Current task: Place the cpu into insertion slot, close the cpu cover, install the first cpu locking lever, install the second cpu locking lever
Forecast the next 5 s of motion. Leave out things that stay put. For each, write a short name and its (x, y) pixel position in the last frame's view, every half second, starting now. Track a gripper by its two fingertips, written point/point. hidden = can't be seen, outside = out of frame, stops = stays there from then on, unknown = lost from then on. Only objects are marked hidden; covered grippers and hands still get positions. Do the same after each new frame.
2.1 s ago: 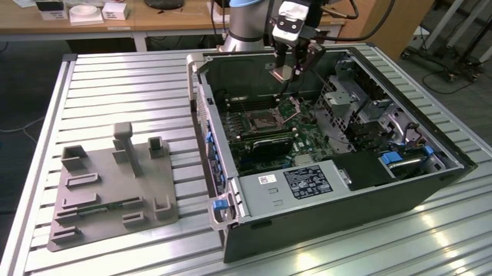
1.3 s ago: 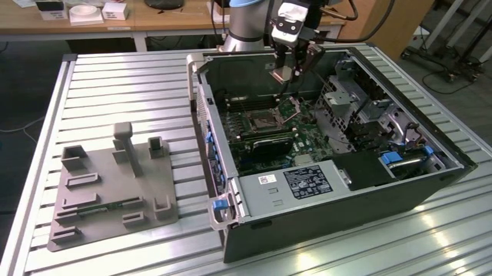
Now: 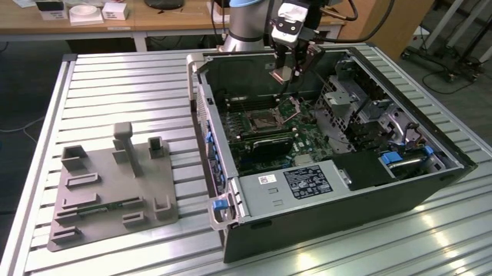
square cpu chip: (283, 74) (283, 75) (283, 75) (283, 76) (283, 76) (283, 77) (282, 78) (281, 81) (280, 84) (278, 86) (275, 88)
gripper: (293, 85)/(281, 73) (293, 85)/(281, 74) (292, 86)/(281, 75) (292, 87)/(281, 75) (292, 87)/(281, 75) (292, 87)/(281, 75) (291, 89)/(280, 77) (290, 92)/(280, 80) (289, 95)/(280, 83) (286, 97)/(278, 85) (283, 99)/(276, 87)

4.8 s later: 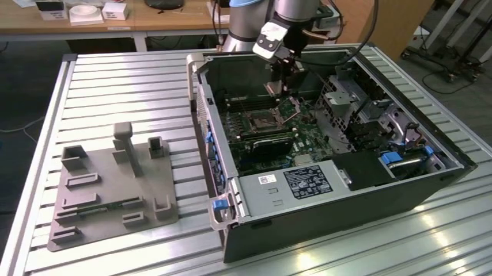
square cpu chip: (276, 87) (274, 90) (273, 92) (271, 94) (270, 95) (269, 97) (268, 99) stops
gripper: (284, 98)/(276, 86) (283, 100)/(275, 88) (282, 102)/(275, 90) (279, 104)/(273, 91) (278, 105)/(272, 93) (276, 107)/(270, 95) (275, 109)/(269, 97) (274, 111)/(269, 99) stops

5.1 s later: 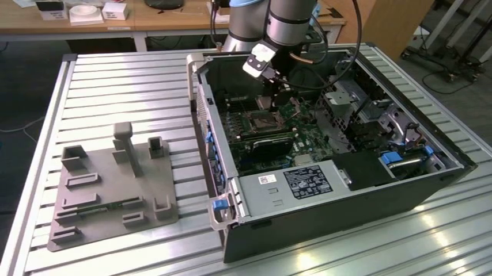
square cpu chip: (267, 102) (266, 104) (266, 107) (266, 109) (266, 111) (266, 113) (265, 115) stops
gripper: (274, 113)/(268, 100) (273, 114)/(267, 102) (272, 117)/(267, 104) (272, 119)/(267, 106) (272, 121)/(267, 109) (272, 123)/(266, 111) (271, 125)/(266, 113) stops

